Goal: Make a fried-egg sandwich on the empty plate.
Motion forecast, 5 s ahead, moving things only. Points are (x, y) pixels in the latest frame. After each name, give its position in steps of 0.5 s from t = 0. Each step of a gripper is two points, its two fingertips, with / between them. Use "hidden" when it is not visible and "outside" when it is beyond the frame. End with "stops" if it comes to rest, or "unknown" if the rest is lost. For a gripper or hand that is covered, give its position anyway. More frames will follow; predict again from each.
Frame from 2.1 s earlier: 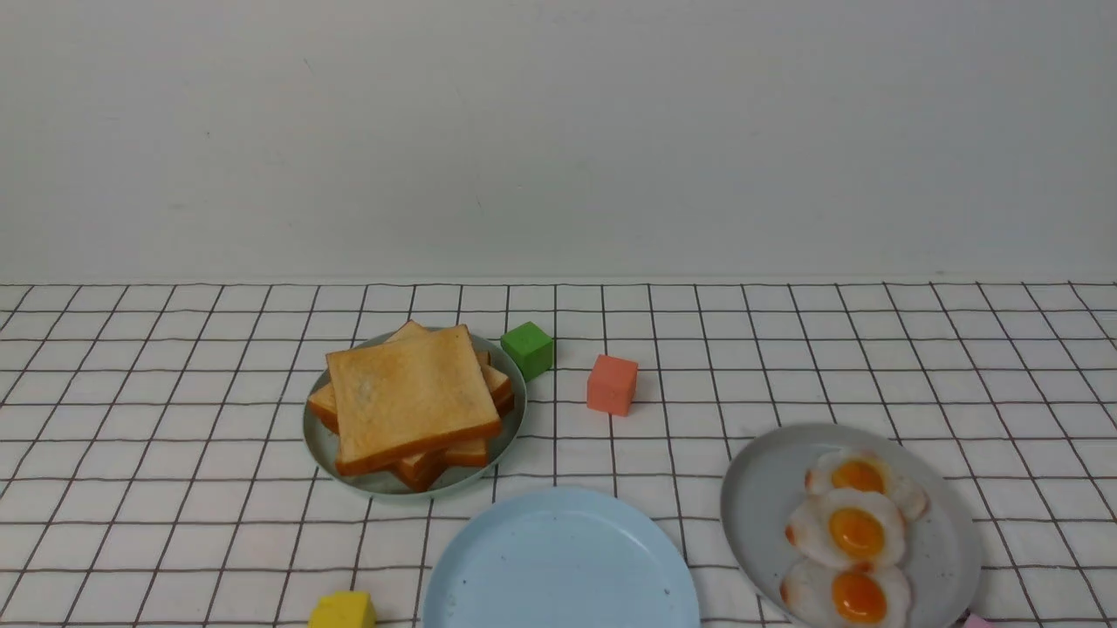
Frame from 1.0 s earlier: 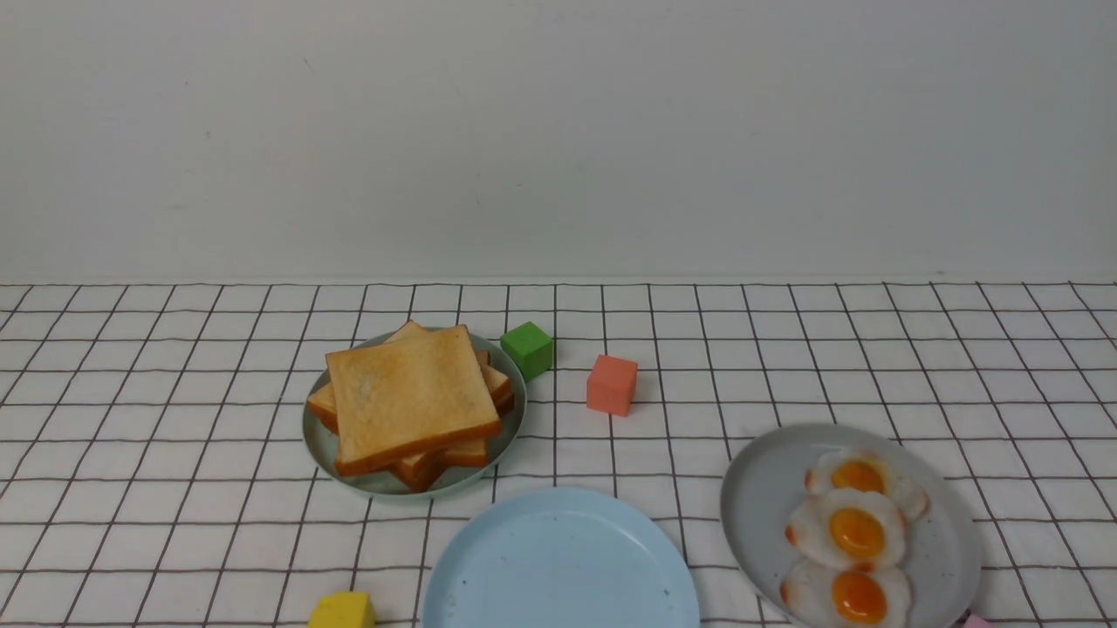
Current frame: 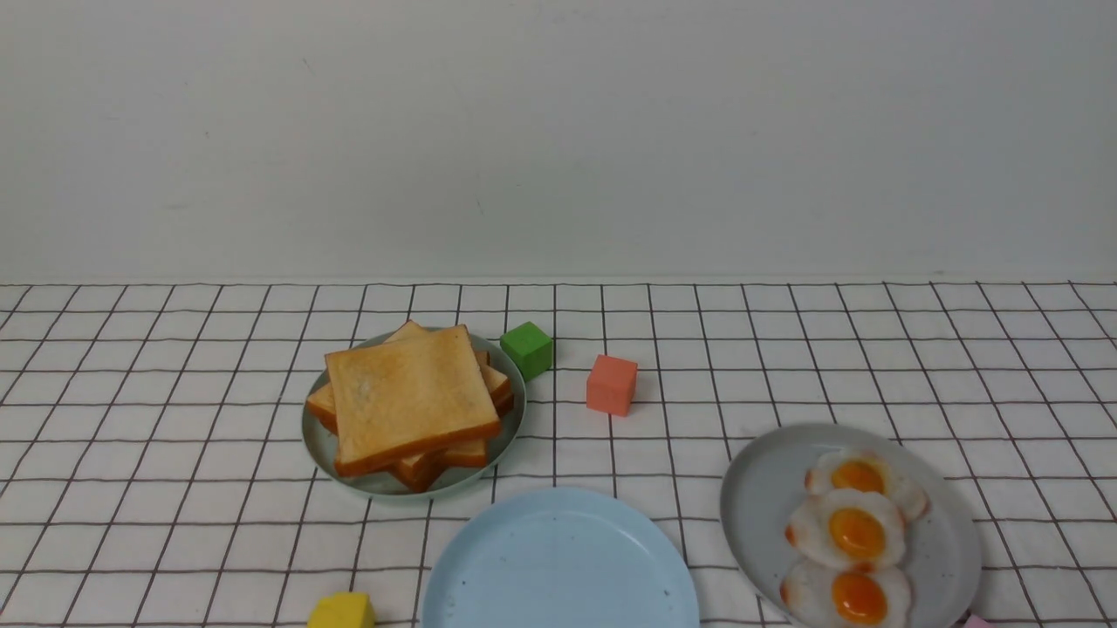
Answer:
toast slice: (412, 398) (412, 398) (412, 398) (412, 398) (412, 398) (414, 399) (419, 403) (531, 499) (547, 590) (542, 598) (541, 598)
robot's left gripper: outside outside (10, 391)/(54, 360) (307, 467)/(344, 438) (328, 476)/(396, 432) (337, 441)/(379, 414) (362, 434)/(367, 432) (447, 515)/(451, 513) outside (424, 578)/(520, 584) (445, 494)/(445, 494)
robot's right gripper: outside outside outside (1112, 468)/outside (1069, 446)/(1105, 444) (1043, 462)/(1078, 461) (1042, 463)/(1077, 462) (1067, 484)/(1105, 479) (1081, 486)/outside (1028, 526)/(1106, 548) (915, 487)/(960, 514)

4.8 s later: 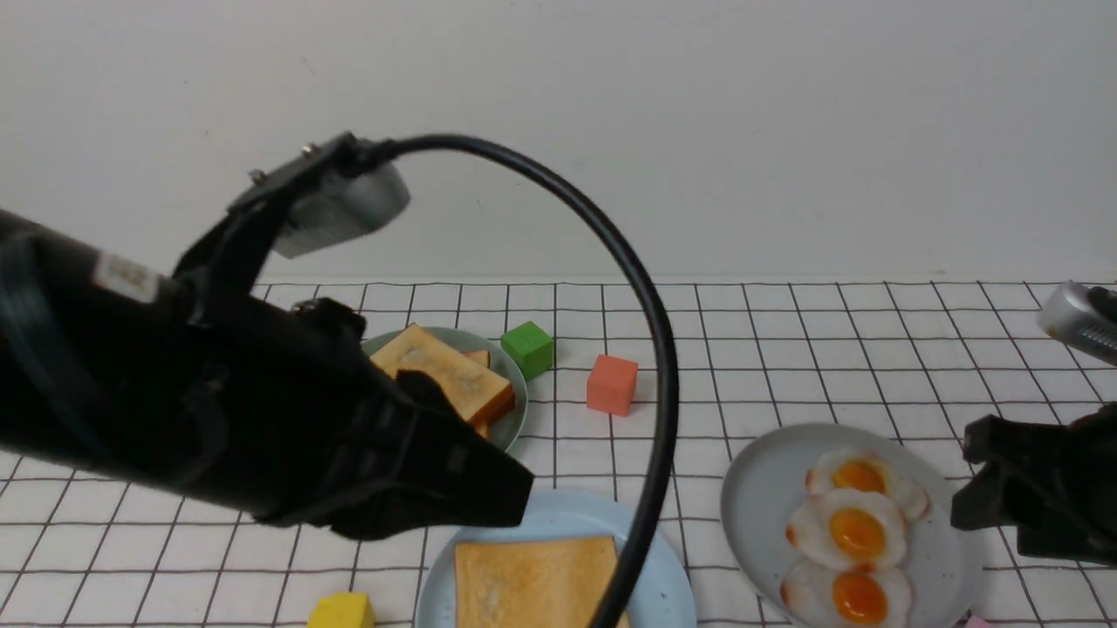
fried egg: (846, 530) (846, 530) (846, 530) (836, 521) (827, 516) (821, 515) (820, 515) (818, 513) (804, 506) (789, 487) (780, 434)
robot's left gripper: (500, 497)/(521, 501) (408, 498)/(408, 498) (425, 477)/(425, 477) (418, 480)/(418, 480) (253, 539)/(253, 539) (150, 556)/(152, 557) outside (186, 623)/(192, 625) stops
robot's right gripper: (956, 515)/(1020, 540) (888, 487)/(923, 516) (875, 518)/(906, 546) (882, 523)/(888, 529) (878, 437)/(878, 437) (651, 499)/(652, 500) (909, 499)/(966, 518) (846, 479)/(898, 520) (818, 487)/(862, 533) (829, 513)/(836, 520) (823, 437)/(830, 444)

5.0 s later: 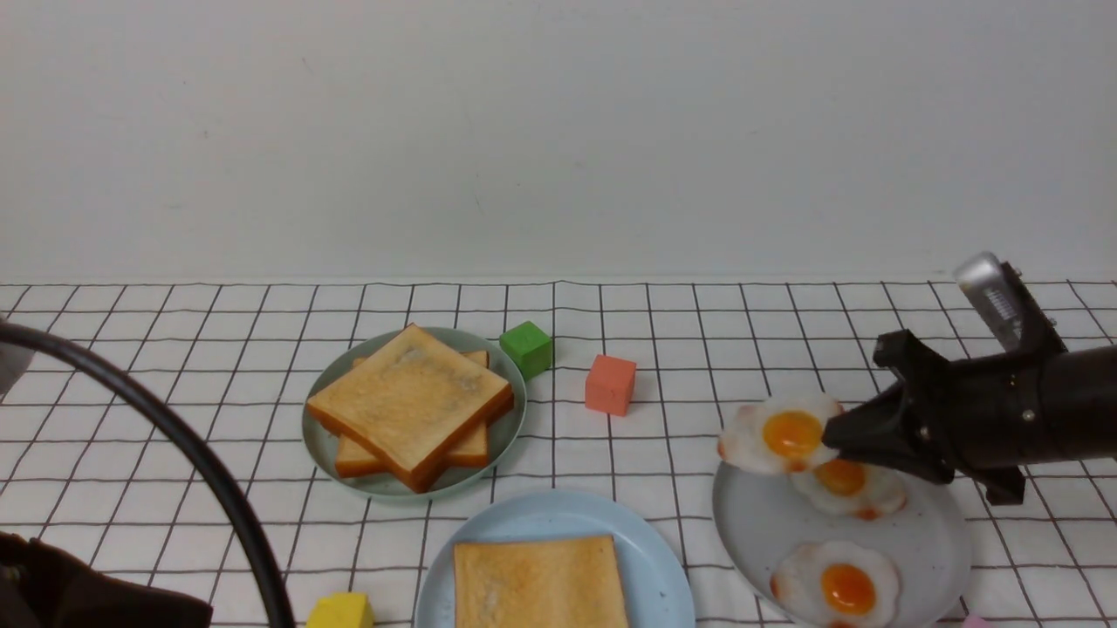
toast slice: (410, 403) (410, 403) (410, 403) (410, 403) (410, 403) (410, 403) (424, 399) (409, 353) (508, 493) (555, 573) (550, 581)
fried egg: (780, 434) (518, 565) (567, 621) (567, 621) (567, 621) (567, 621) (567, 621) (567, 621) hidden hidden hidden
robot's left gripper: (185, 626)/outside (181, 587)/(196, 592) (177, 590)/(195, 595) (259, 478)/(278, 476) (292, 415)/(327, 382) (327, 441)/(368, 387) (346, 411)/(367, 383) (324, 338)/(335, 329) (466, 494)/(478, 492) (471, 531)/(495, 526) (390, 508)/(465, 491)
robot's right gripper: (823, 437)/(830, 444) (569, 558)/(577, 562) (569, 531)/(635, 550) (864, 422)/(943, 411) (949, 595)/(1018, 551) (945, 589)/(1016, 547) (945, 586)/(1015, 544) (943, 590)/(1013, 548) (958, 578)/(1031, 533) (964, 574)/(1037, 530) outside

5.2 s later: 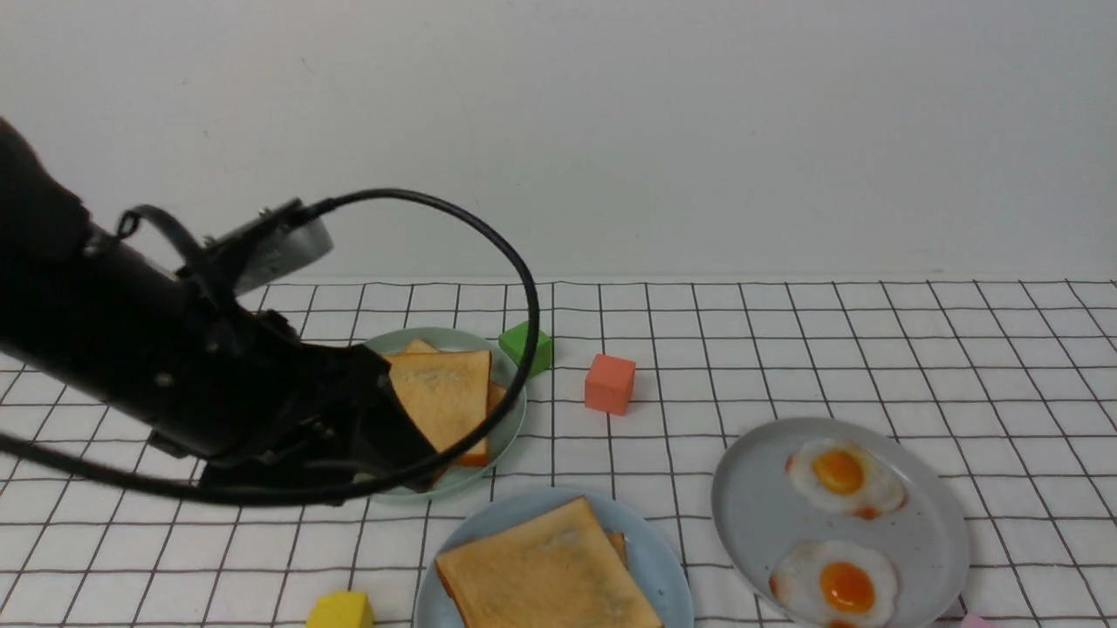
robot's left gripper: (354, 488)/(428, 473) outside outside outside outside outside stops

